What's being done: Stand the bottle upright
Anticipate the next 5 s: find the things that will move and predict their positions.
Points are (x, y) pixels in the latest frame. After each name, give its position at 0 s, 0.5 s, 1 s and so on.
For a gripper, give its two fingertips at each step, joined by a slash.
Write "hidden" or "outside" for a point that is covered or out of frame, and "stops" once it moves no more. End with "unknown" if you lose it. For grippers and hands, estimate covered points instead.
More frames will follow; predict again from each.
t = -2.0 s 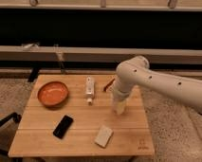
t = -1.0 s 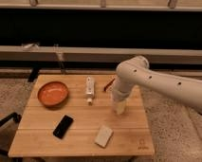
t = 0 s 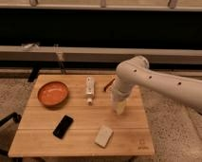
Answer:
robot's right gripper: (118, 112)/(106, 92) (118, 112)/(106, 92) (118, 112)/(106, 92) (111, 108)/(96, 89) (101, 102)/(84, 87) (97, 97)/(80, 84) (97, 97)/(81, 84) (96, 97)/(80, 85) (93, 96)/(77, 85) (97, 94)/(81, 84) (96, 93)/(80, 85)

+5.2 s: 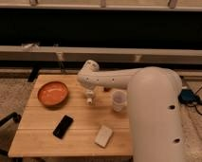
clear plastic bottle with white cap: (90, 90) (90, 90) (90, 90) (90, 90) (90, 90) (90, 90) (88, 88) (86, 86) (86, 85) (88, 84) (90, 82)
robot's right gripper: (96, 93)/(79, 85) (96, 94)/(78, 88) (95, 95)/(77, 92) (96, 94)/(78, 91) (96, 93)/(79, 91) (92, 93)/(84, 92) (88, 92)/(86, 92) (85, 89)/(83, 89) (85, 89)/(84, 89) (87, 88)/(86, 88) (88, 86)/(87, 86)

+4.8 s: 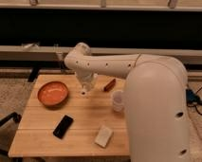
clear plastic bottle with white cap: (89, 83) (92, 80) (93, 80) (93, 80) (91, 82) (90, 85) (86, 89) (83, 92) (81, 95) (80, 96) (81, 97)
robot's right gripper: (88, 87)/(87, 87) (89, 84)/(88, 84) (90, 83)/(89, 82) (91, 83)/(90, 82) (89, 84)/(88, 83) (88, 87)/(87, 86) (85, 90)/(84, 89) (82, 93)/(81, 92) (80, 96)/(79, 95) (79, 98)/(78, 97) (79, 98)/(78, 97)

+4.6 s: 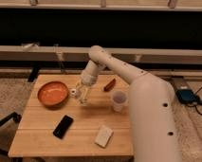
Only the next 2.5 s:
clear plastic bottle with white cap: (79, 96) (82, 98) (84, 99) (88, 101) (92, 104) (96, 107)
robot's right gripper: (79, 98)/(78, 97) (80, 98)/(79, 97) (84, 99)/(83, 98) (86, 102)/(85, 101) (89, 105)/(88, 104) (94, 107)/(93, 106)

